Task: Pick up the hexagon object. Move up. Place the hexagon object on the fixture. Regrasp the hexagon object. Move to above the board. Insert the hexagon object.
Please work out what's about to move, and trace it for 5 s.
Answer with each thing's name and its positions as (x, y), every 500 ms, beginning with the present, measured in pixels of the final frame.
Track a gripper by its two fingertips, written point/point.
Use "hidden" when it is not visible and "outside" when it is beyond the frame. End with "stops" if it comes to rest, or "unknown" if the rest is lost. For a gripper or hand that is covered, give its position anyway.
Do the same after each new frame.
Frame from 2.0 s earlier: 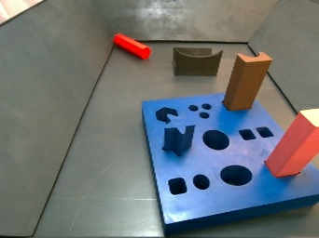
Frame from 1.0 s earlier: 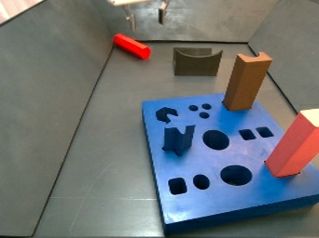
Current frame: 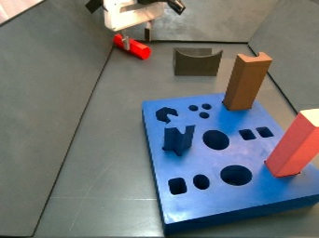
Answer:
red hexagonal peg: (132, 47) (132, 47) (131, 47) (130, 47) (131, 47) (130, 35) (129, 25) (128, 13) (132, 4) hidden hidden
gripper: (147, 41)/(129, 49) (143, 47)/(126, 54) (137, 51)/(129, 54) (137, 51)/(129, 54) (137, 50)/(129, 53) (136, 40)/(128, 42) (136, 30)/(127, 32) (136, 19)/(126, 21) (134, 5)/(125, 7) outside outside

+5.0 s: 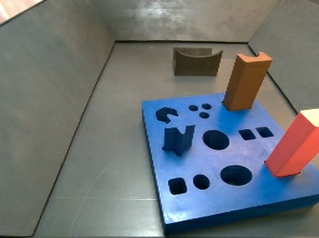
red hexagonal peg: hidden (154, 0) (169, 0) (180, 1) (189, 3) (197, 5) (200, 18) (198, 39) (200, 45) (200, 46) (201, 48)
gripper: outside outside outside (189, 5)/(173, 6) (199, 6)/(183, 7) (209, 6)/(193, 7) (208, 24)/(193, 24) (206, 46)/(193, 46) (207, 51)/(194, 50) (218, 42)/(187, 41) (223, 20)/(190, 20)

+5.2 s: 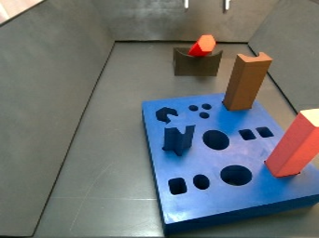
gripper: (225, 12)/(191, 11) outside outside outside outside outside outside outside (223, 17)/(189, 16) (220, 36)/(187, 36) (211, 50)/(192, 50)

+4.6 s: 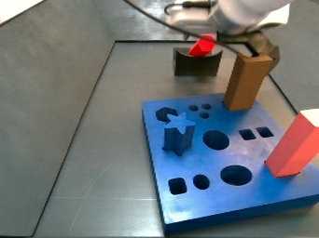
red hexagonal peg: (201, 48) (200, 47) (199, 32) (197, 16) (196, 1) hidden hidden (166, 2) (163, 5) (161, 10) (160, 23)
gripper: (219, 40)/(187, 40) (209, 50)/(195, 50) (211, 32)/(196, 30) (214, 10)/(198, 8) outside outside outside outside outside outside outside

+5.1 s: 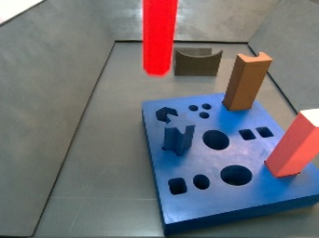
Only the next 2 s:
red hexagonal peg: (159, 27) (160, 45) (170, 70) (168, 78) (165, 87)
gripper: outside (177, 23)/(148, 21) (185, 56)/(160, 54) (183, 60)/(158, 57) (177, 74)/(155, 70)

